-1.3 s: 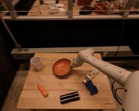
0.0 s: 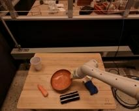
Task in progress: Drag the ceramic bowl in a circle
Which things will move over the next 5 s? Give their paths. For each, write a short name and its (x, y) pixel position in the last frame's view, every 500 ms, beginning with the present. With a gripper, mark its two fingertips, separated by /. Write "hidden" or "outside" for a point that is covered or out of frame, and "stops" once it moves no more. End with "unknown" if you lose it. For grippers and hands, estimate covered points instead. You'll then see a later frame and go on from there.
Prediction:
orange ceramic bowl: (61, 80) (59, 72) (65, 71) (72, 73) (73, 78) (64, 83) (59, 76) (60, 70) (67, 69) (71, 78) (64, 82)
blue sock: (91, 87) (91, 87) (91, 87) (92, 88) (93, 89) stops
white patterned package: (91, 75) (91, 75) (91, 75) (91, 75) (93, 77) stops
robot's right gripper: (72, 79)/(72, 79) (69, 71)/(68, 71) (73, 68)/(72, 68) (84, 75)/(83, 75) (86, 79)/(85, 79) (75, 82)/(75, 82) (67, 76)/(67, 76) (69, 68)/(68, 68) (77, 71)/(76, 71) (82, 79)/(81, 79) (75, 82)/(74, 82)

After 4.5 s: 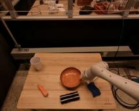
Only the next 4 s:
orange ceramic bowl: (71, 78) (64, 82) (63, 74) (66, 70) (71, 75) (69, 82) (62, 81) (59, 75) (68, 72)
robot's right gripper: (82, 79)/(81, 79) (75, 82)/(74, 82) (70, 73)/(69, 73) (76, 69)/(75, 69) (82, 77)/(81, 76) (82, 83)/(81, 83) (70, 80)/(70, 80) (68, 73)/(67, 73) (78, 73)/(77, 72)

